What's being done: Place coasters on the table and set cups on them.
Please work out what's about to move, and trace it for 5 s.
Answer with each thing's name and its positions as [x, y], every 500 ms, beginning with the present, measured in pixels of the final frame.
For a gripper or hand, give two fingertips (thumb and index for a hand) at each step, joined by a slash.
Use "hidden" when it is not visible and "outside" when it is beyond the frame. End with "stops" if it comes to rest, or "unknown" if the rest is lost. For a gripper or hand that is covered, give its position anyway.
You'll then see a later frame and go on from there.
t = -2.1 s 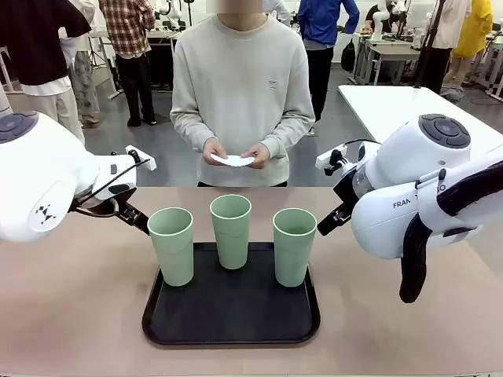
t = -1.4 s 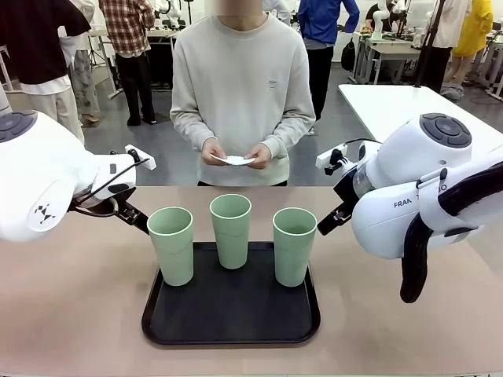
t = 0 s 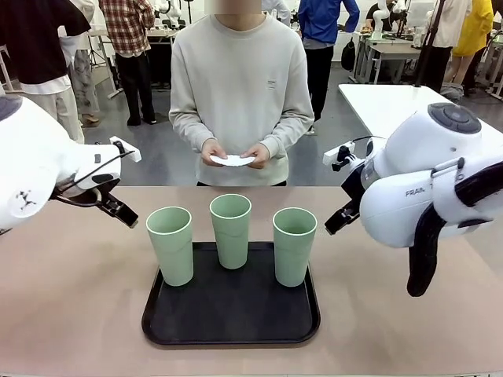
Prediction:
white scalloped coaster: [240, 161] [240, 161] [240, 161] [240, 162] [240, 162] [240, 162] [239, 162] [238, 161] [293, 182] [363, 209] [379, 219]
hand on the left: [226, 158]/[223, 164] [227, 158]/[224, 165] [227, 159]/[224, 165] [227, 159]/[224, 165] [226, 159]/[223, 166] [225, 159]/[223, 166] [224, 159]/[222, 166] [223, 159]/[222, 166] [219, 160]/[220, 166] [214, 162]/[217, 167] [214, 164]/[217, 168]
hand on the right: [240, 156]/[248, 165] [242, 156]/[248, 165] [243, 156]/[248, 166] [243, 156]/[248, 166] [243, 156]/[248, 166] [245, 157]/[248, 166] [247, 157]/[248, 166] [247, 157]/[248, 165] [298, 178]/[301, 181] [363, 203]/[368, 200] [362, 200]/[370, 198]
robot's left gripper: [135, 225]/[109, 208] [114, 235]/[86, 216] [98, 241]/[68, 220] [104, 236]/[75, 218] [63, 137]/[54, 159] outside outside outside outside stops
robot's right gripper: [355, 213]/[329, 230] [405, 220]/[375, 244] [429, 225]/[397, 252] [422, 225]/[390, 248] [465, 214]/[453, 196] outside outside outside stops

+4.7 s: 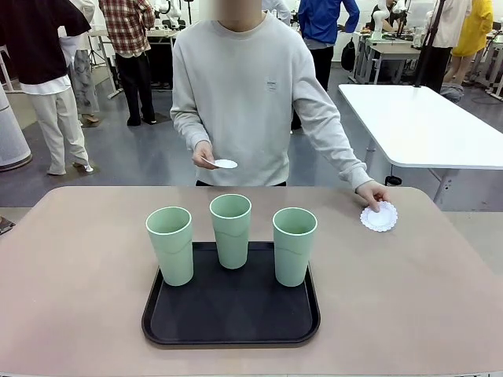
white scalloped coaster: [224, 164] [225, 165] [225, 164] [220, 165] [219, 166] [230, 163] [237, 160] stops
white scalloped coaster: [215, 163] [216, 164] [216, 164] [209, 165] [207, 167] [219, 164] [227, 161] stops
hand on the left: [213, 163]/[217, 167] [215, 164]/[218, 169] [215, 164]/[217, 168] [208, 165]/[211, 169] [207, 165]/[209, 170] [218, 162]/[219, 167] [227, 159]/[226, 165] stops
hand on the right: [377, 210]/[383, 206] [351, 192]/[362, 193] [225, 159]/[231, 168] [221, 162]/[224, 169] [220, 163]/[222, 170] [231, 160]/[234, 167] [239, 157]/[242, 164] stops
robot's right gripper: outside outside outside outside outside outside outside [406, 191]/[403, 194] [392, 205]/[389, 211] [391, 198]/[391, 207] [348, 195]/[357, 223]

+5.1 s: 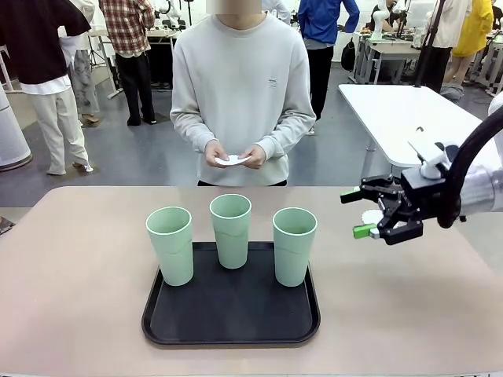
robot's right gripper: [343, 198]/[353, 228] [345, 219]/[353, 246] [342, 220]/[348, 247] [343, 222]/[349, 248] [330, 235]/[334, 259] [313, 242]/[318, 266] [306, 243]/[310, 267] [300, 242]/[304, 266] [294, 245]/[299, 269] [283, 250]/[286, 268] [283, 246]/[287, 268]

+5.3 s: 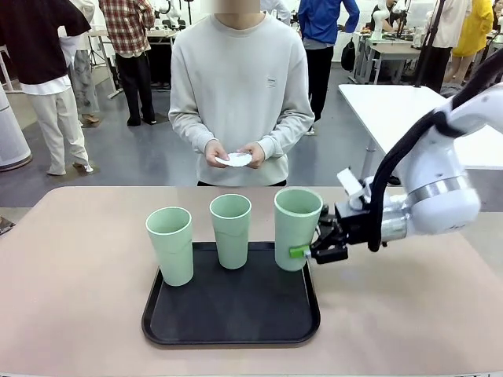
light green plastic cup: [296, 228] [297, 184] [316, 163] [393, 128] [435, 111] [435, 115] [432, 120] [419, 130] [411, 140] [409, 142] [402, 159]
robot's right gripper: [284, 233]/[289, 256] [285, 175]/[291, 199] [283, 177]/[288, 200] [382, 137]/[377, 152] [438, 116]/[431, 126] [438, 120]/[432, 128] [421, 130]/[417, 140] [411, 135]/[409, 146] [400, 146]/[401, 155] [401, 145]/[402, 154] [389, 165]/[394, 178]

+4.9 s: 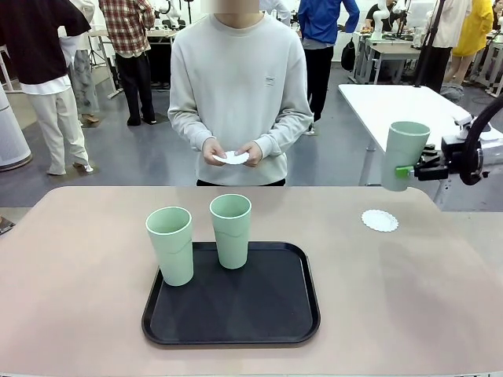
light green plastic cup: [403, 155] [396, 174] [393, 183] [391, 188] [389, 190] stops
robot's right gripper: [393, 159]/[396, 171] [384, 177]/[390, 192] [381, 186]/[388, 201] [380, 190]/[386, 205] [379, 192]/[385, 206] [376, 194]/[382, 207] [375, 195]/[381, 208] [377, 195]/[384, 209] [377, 195]/[384, 210] [381, 198]/[389, 213] [387, 197]/[395, 211]

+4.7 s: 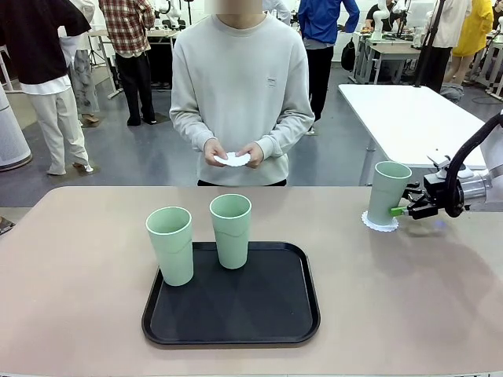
robot's right gripper: [383, 198]/[390, 212] [391, 196]/[398, 211] [410, 188]/[415, 202] [468, 160]/[456, 170] [477, 150]/[460, 162] [486, 150]/[464, 165] [476, 171]/[454, 181] [479, 165]/[456, 176] [477, 165]/[455, 176] [490, 172]/[465, 179] outside/[493, 230]

